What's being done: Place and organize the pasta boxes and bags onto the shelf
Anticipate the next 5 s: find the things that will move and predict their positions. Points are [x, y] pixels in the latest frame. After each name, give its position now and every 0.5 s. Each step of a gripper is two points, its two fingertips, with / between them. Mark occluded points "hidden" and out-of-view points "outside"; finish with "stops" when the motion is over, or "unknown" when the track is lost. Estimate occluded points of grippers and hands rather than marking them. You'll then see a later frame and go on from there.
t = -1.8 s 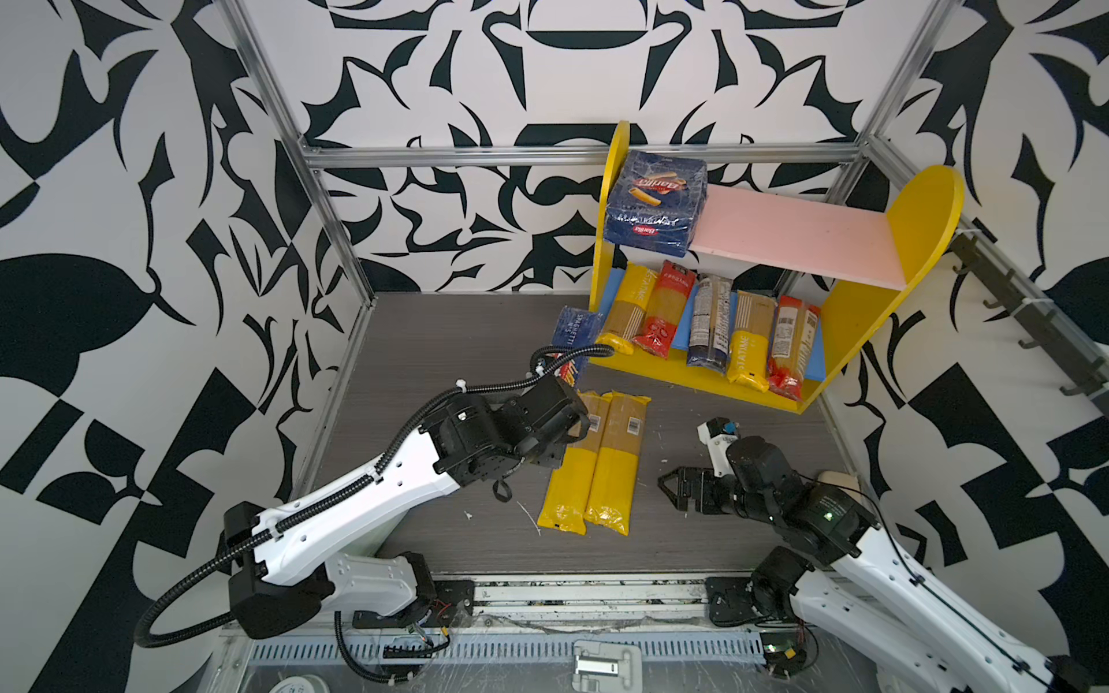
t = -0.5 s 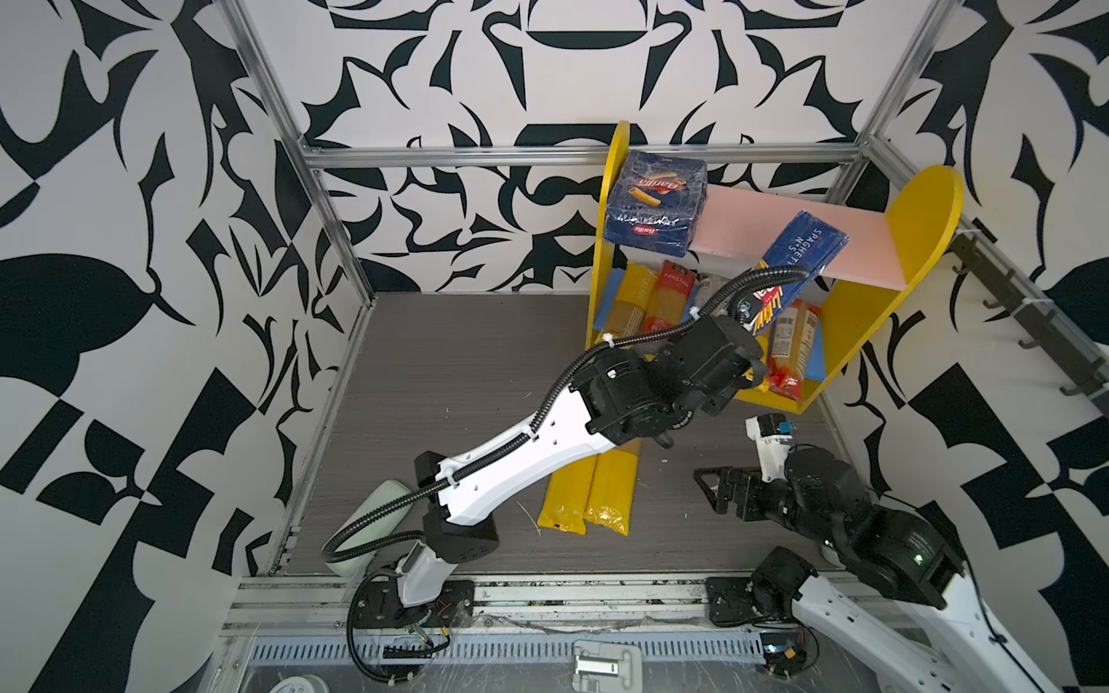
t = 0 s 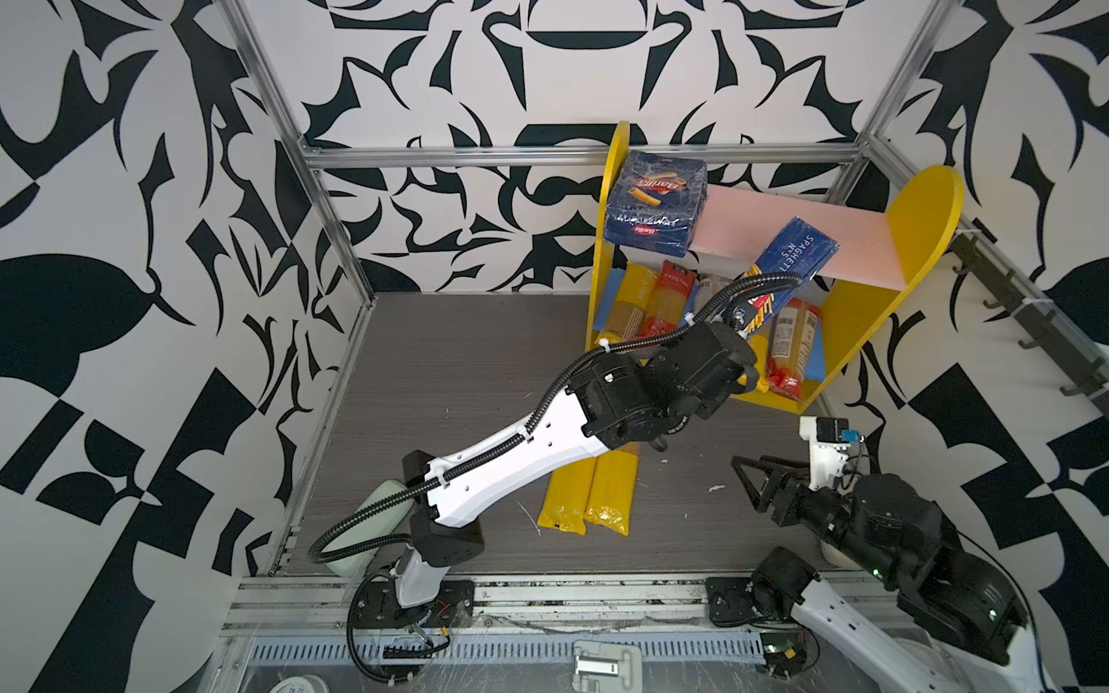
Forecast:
blue Barilla spaghetti pack: [762, 295] [743, 295] [731, 306] [721, 310] [716, 307] [712, 307] [707, 304] [702, 307] [702, 309] [734, 276] [767, 223]
robot's left gripper: [696, 346]/[718, 362] [674, 355]/[697, 369] [671, 369]/[694, 383] [660, 384]/[682, 398] [658, 376]/[681, 390] [659, 377]/[682, 391] [657, 371]/[684, 386] [647, 359]/[688, 383] [640, 340]/[687, 368] [581, 332]/[632, 360] [562, 336]/[616, 363]
robot's right gripper: [729, 458]/[756, 458] [724, 422]/[748, 416] [710, 382]/[733, 377] [700, 360]/[721, 358] [681, 352]/[702, 351] [673, 338]/[683, 340] [675, 330]/[681, 334] [671, 323]/[675, 329] [683, 320]/[689, 326] [716, 294]/[721, 300] [745, 225]/[753, 231]

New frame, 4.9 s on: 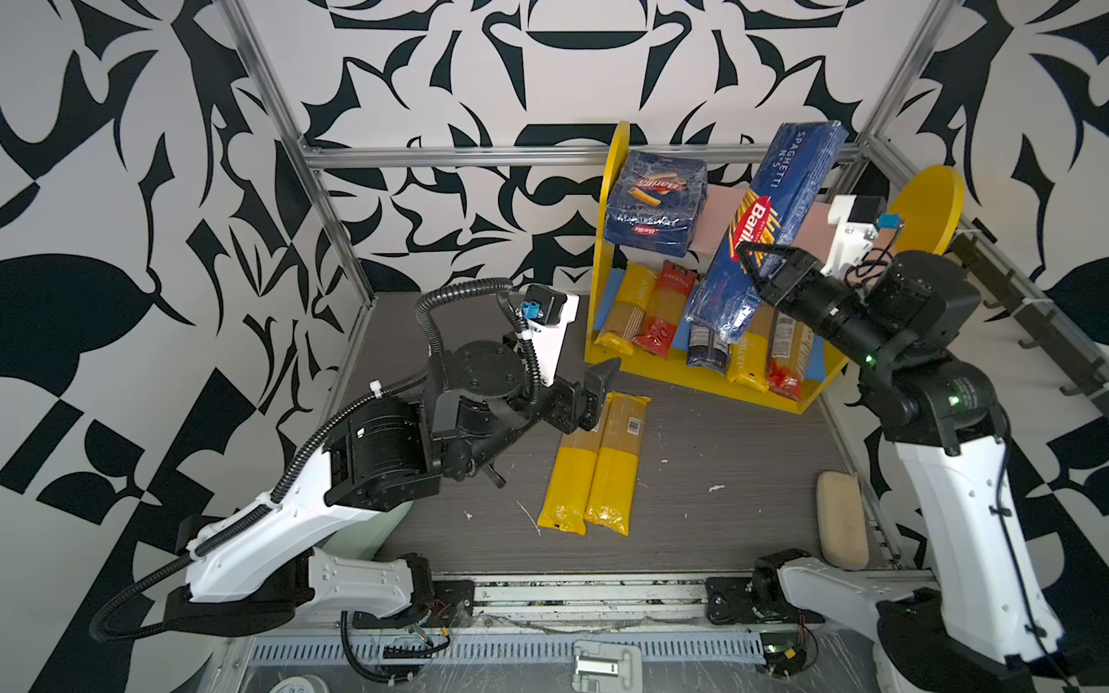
blue Barilla spaghetti pack: [764, 229] [776, 207] [776, 194] [757, 204] [737, 209] [739, 215] stops
robot's left gripper: [567, 336]/[620, 363] [557, 335]/[611, 362] [560, 332]/[616, 361] [557, 329]/[614, 356] [556, 329]/[614, 357] [558, 331]/[616, 360] [558, 335]/[615, 363] [532, 351]/[592, 376] [501, 409]/[557, 423] [502, 435]/[556, 443] [511, 434]/[564, 444]
robot's right gripper: [742, 244]/[749, 249] [777, 201]/[780, 210] [767, 191]/[768, 201] [750, 199]/[751, 209] [729, 194]/[735, 220] [771, 171]/[784, 211] [753, 202]/[774, 238] [743, 258]/[780, 282] [744, 405]/[788, 423] [719, 462]/[760, 480] [702, 460]/[742, 477]

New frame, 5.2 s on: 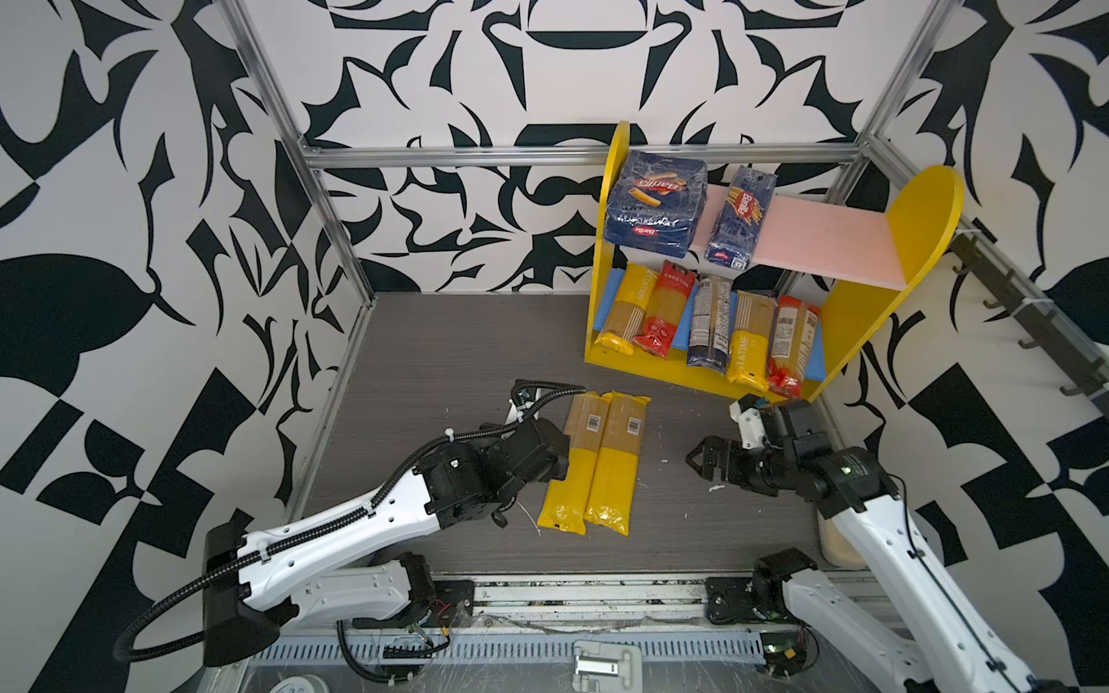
yellow spaghetti bag: [617, 461] [617, 461] [617, 461] [617, 461] [617, 461] [615, 461] [617, 459] [619, 463] [627, 462] [627, 449] [616, 430]
robot's left gripper: [509, 429]/[562, 438] [492, 413]/[542, 411] [491, 405]/[538, 401] [484, 407]/[531, 402] [479, 412]/[526, 406] [473, 419]/[521, 413] [470, 423]/[518, 418] [469, 424]/[516, 419] [466, 425]/[514, 420] [464, 420]/[513, 415] [461, 410]/[511, 404]
robot's right gripper: [687, 459]/[729, 472] [641, 476]/[688, 475] [616, 491]/[664, 490] [598, 497]/[644, 498] [586, 501]/[632, 502] [583, 498]/[629, 500] [606, 495]/[624, 498] [609, 499]/[625, 500] [627, 502]/[641, 501] [628, 486]/[641, 484] [624, 469]/[638, 465]

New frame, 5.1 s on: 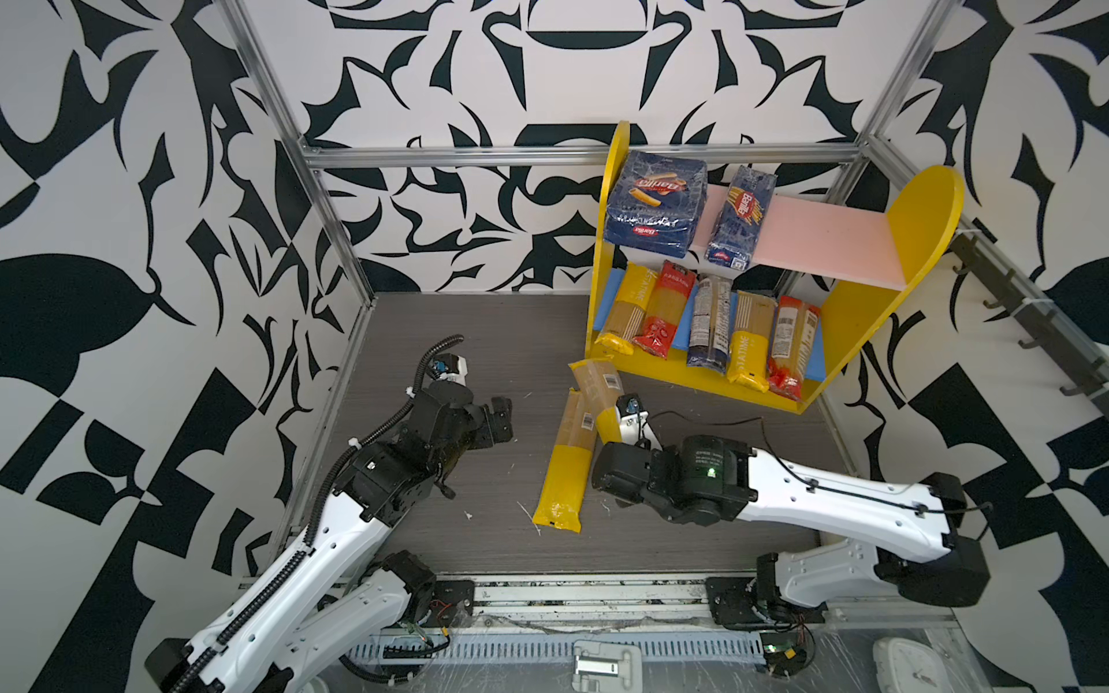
yellow spaghetti bag: [613, 426] [611, 380] [627, 330] [707, 268] [821, 202] [917, 165] [813, 152] [772, 171] [754, 185] [810, 190] [811, 207]
robot's left gripper: [460, 409]/[510, 403] [448, 410]/[498, 402] [442, 398]/[493, 389] [438, 387]/[490, 378] [449, 384]/[499, 376] [458, 382]/[507, 374] stops
robot's right gripper: [621, 464]/[635, 460] [625, 433]/[639, 428] [644, 384]/[659, 377] [703, 352]/[719, 345] [821, 286]/[843, 283] [870, 261]/[895, 261] [795, 251]/[820, 249] [736, 227]/[757, 225] [753, 242]/[769, 242] [807, 238]/[823, 241] [800, 245]/[815, 249]

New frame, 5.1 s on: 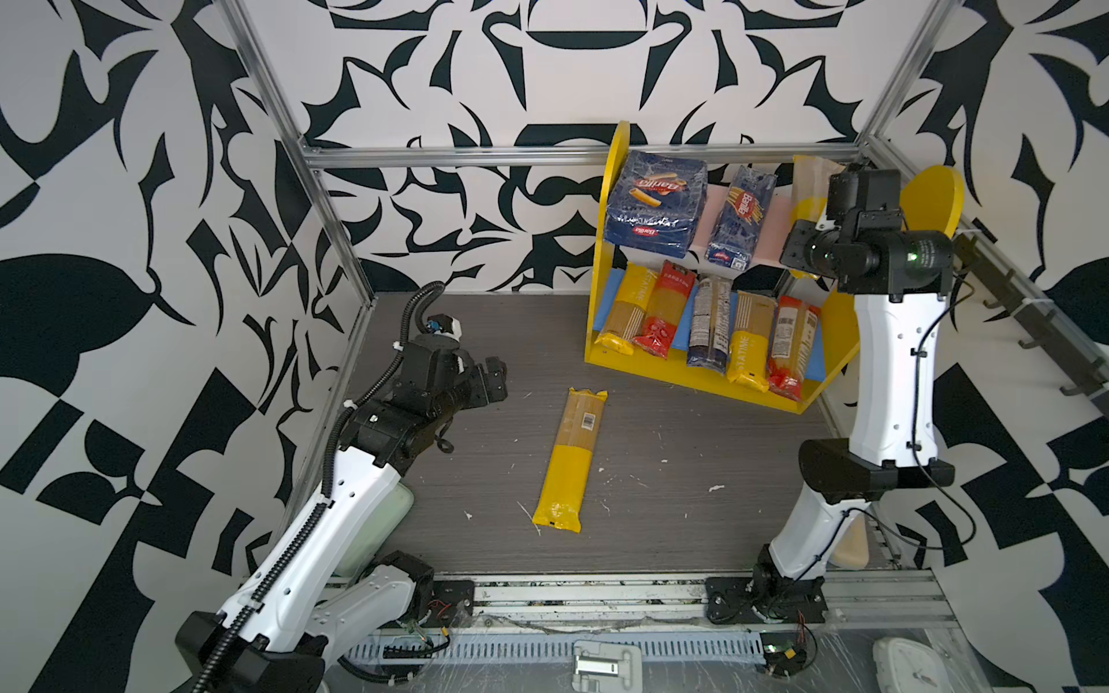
robot's left gripper: [456, 375]/[504, 367] [456, 374]/[504, 366] [452, 373]/[501, 365] [444, 377]/[493, 369] [431, 401]/[480, 391] [434, 423]/[482, 413] [442, 431]/[488, 419] [447, 428]/[493, 415] [444, 422]/[491, 409] [434, 419]/[483, 408] [425, 423]/[475, 412]
robot's right gripper: [799, 244]/[813, 248] [792, 232]/[816, 239] [791, 220]/[821, 231] [823, 232]/[869, 248] [807, 331]/[853, 347] [762, 428]/[809, 445] [736, 455]/[779, 472] [704, 429]/[748, 439] [615, 441]/[661, 435] [560, 478]/[607, 470] [545, 494]/[591, 488]

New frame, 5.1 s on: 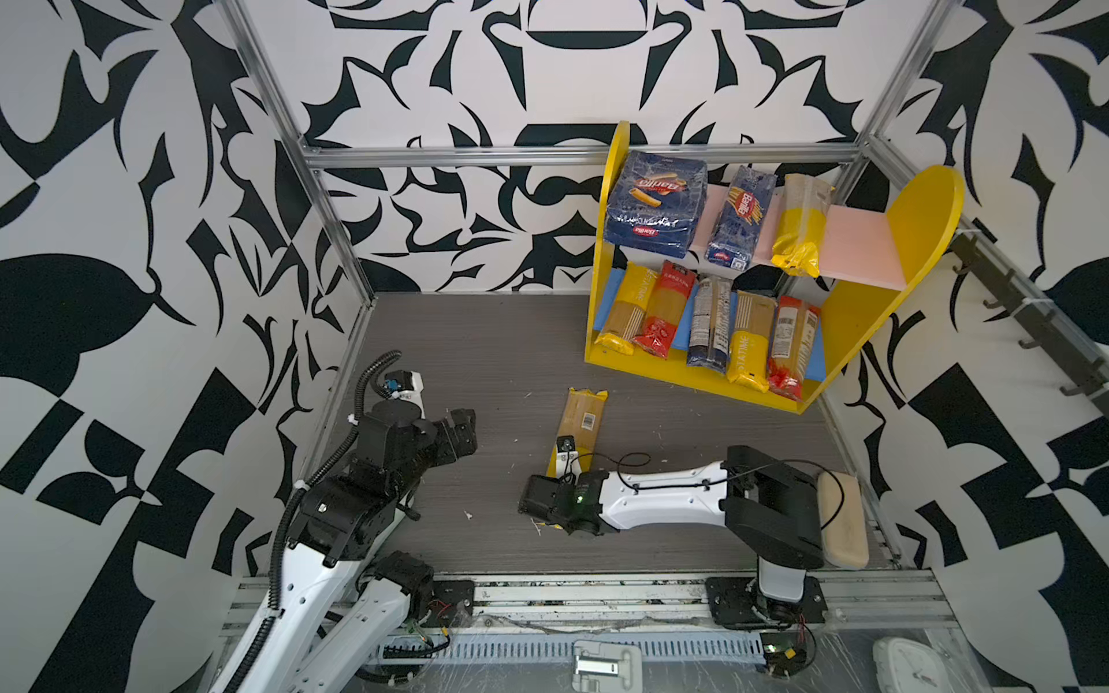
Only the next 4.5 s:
yellow spaghetti bag: [568, 459] [568, 459] [570, 459] [572, 456] [571, 457] [565, 461] [558, 452] [558, 418] [576, 357] [610, 301]
robot's left gripper: [424, 424]/[474, 413] [421, 431]/[471, 420] [423, 434]/[472, 424] [424, 434]/[474, 424] [423, 435]/[472, 425] [421, 435]/[471, 424] [418, 438]/[468, 427] [418, 432]/[469, 421] [432, 412]/[482, 402] [472, 380]/[520, 377]
robot's right gripper: [543, 494]/[589, 489] [539, 491]/[584, 489] [547, 489]/[586, 489] [564, 484]/[574, 485] [564, 485]/[574, 485] [560, 499]/[571, 498] [560, 497]/[571, 494] [570, 468]/[581, 463] [592, 406]/[605, 400] [640, 355]/[655, 348]

